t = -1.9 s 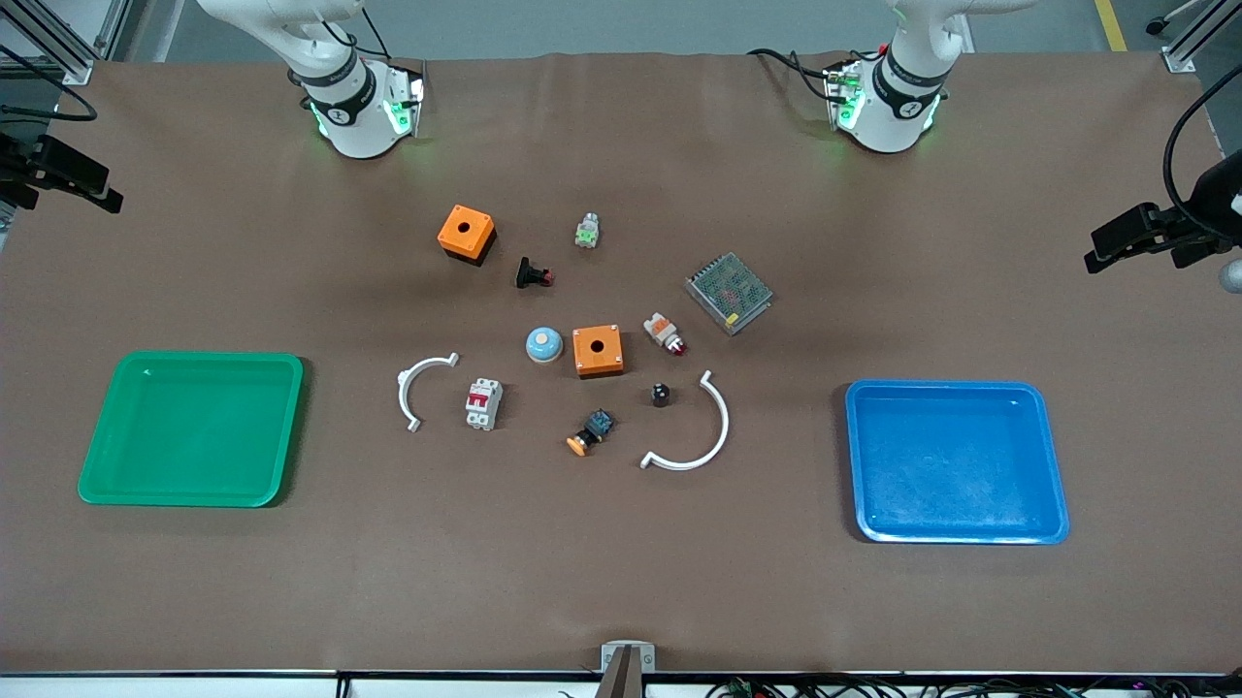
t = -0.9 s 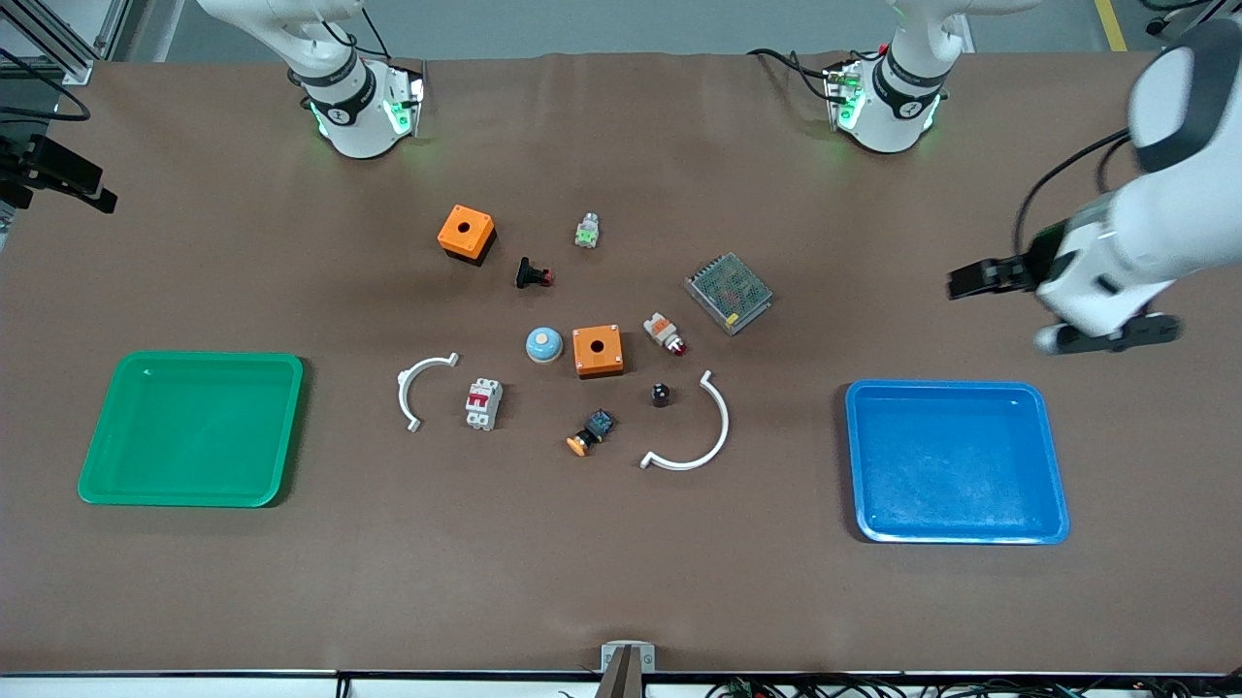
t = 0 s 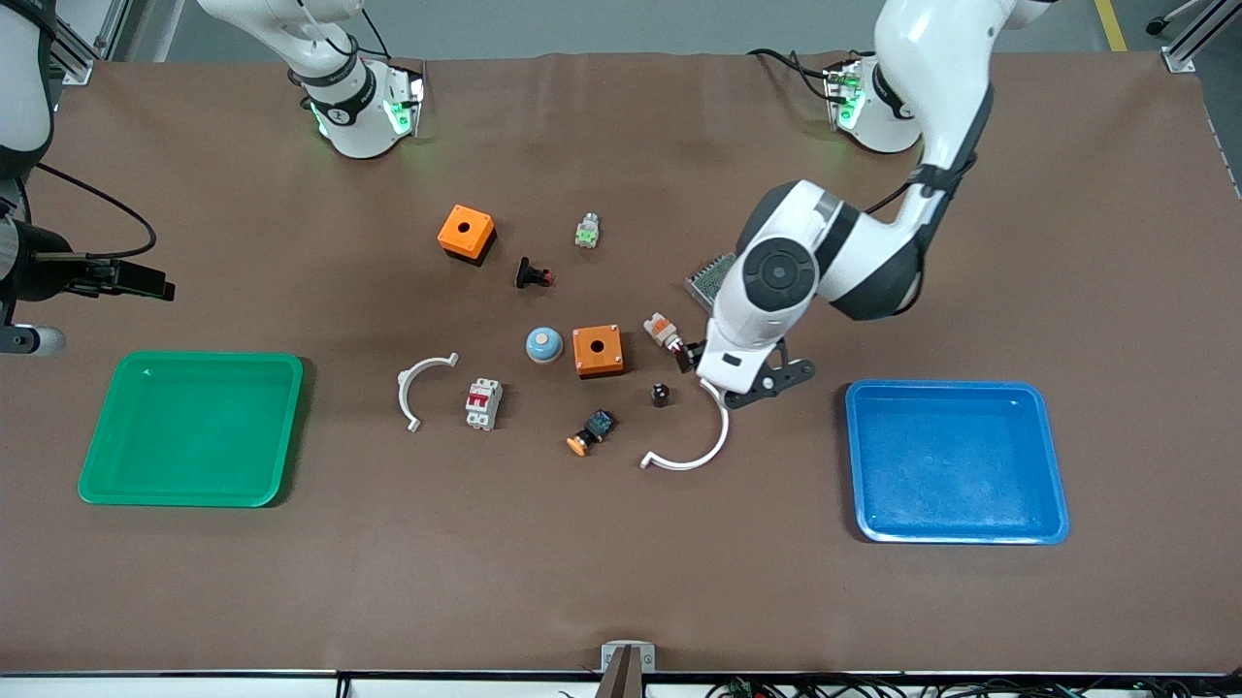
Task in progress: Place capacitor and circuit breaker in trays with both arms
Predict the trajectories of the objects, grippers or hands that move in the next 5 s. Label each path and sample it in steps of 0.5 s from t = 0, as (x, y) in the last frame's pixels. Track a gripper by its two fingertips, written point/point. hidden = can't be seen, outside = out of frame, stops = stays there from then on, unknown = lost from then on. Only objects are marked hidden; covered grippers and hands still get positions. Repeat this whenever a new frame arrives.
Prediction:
white and red circuit breaker: (483, 403) (483, 403) (483, 403) (483, 403) (483, 403) (483, 403) (483, 403) (483, 403) (473, 406) (389, 414) (309, 417)
robot's left gripper: (700, 363)/(752, 342) (664, 386)/(711, 363) (649, 399)/(695, 377) (641, 396)/(686, 377) (649, 396)/(680, 383) (656, 394)/(675, 386) (658, 400)/(675, 392) (718, 398)/(736, 388) (873, 420)/(892, 409) (985, 435)/(1004, 425) (974, 463)/(990, 453)
robot's right gripper: (101, 289)/(170, 292) (112, 303)/(180, 305) (204, 333)/(265, 343) (305, 354)/(362, 370) (412, 378)/(465, 395) (450, 388)/(499, 403) (448, 397)/(498, 408) (454, 402)/(501, 413) (473, 403)/(494, 409) (436, 406)/(457, 412) (266, 418)/(290, 422)

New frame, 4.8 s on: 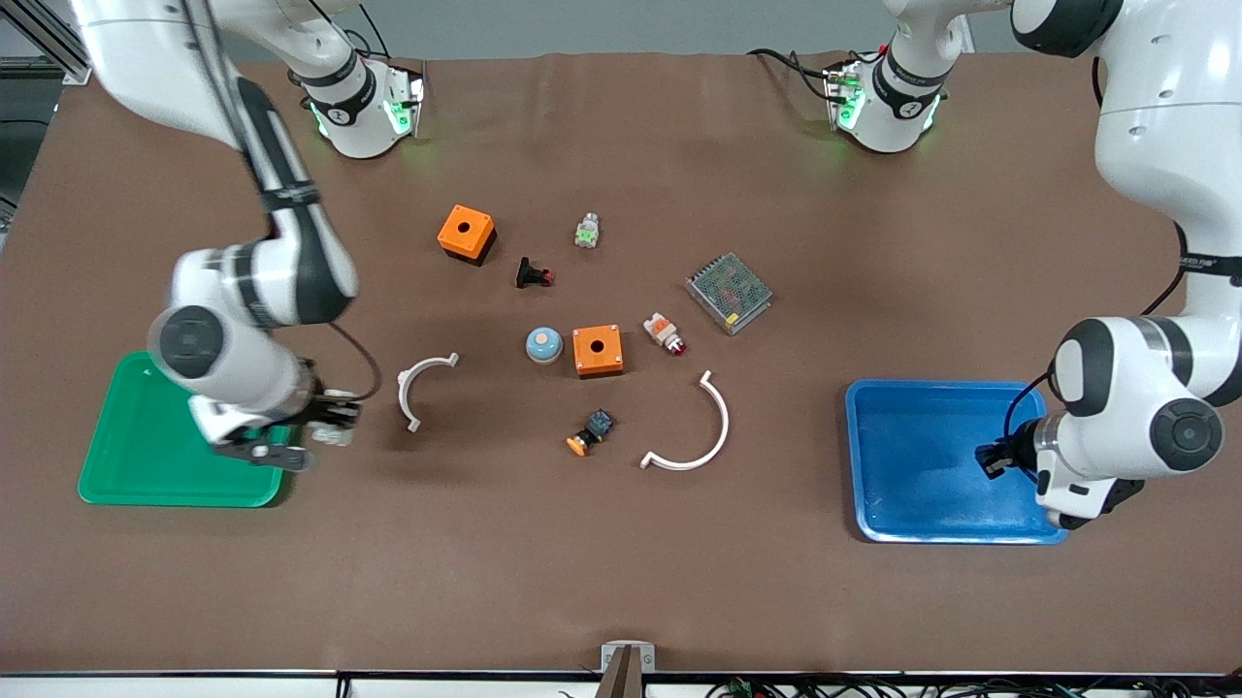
white and red circuit breaker: (334, 419) (260, 414) (186, 409) (187, 417) (191, 424) stops
robot's left gripper: (984, 455)/(1001, 445) (964, 469)/(980, 459) (954, 474)/(970, 465) (951, 478)/(976, 463) (965, 464)/(1013, 444) (1030, 395)/(1087, 378) (1078, 275)/(1147, 255) (1091, 254)/(1170, 245) (1100, 263)/(1181, 256) stops
robot's right gripper: (325, 418)/(348, 422) (185, 411)/(209, 413) (168, 411)/(189, 411) (181, 417)/(202, 417) (179, 426)/(201, 427) (143, 433)/(195, 433) (115, 386)/(169, 385) (115, 318)/(178, 320) (120, 294)/(186, 294) (104, 298)/(174, 297) (63, 283)/(140, 283)

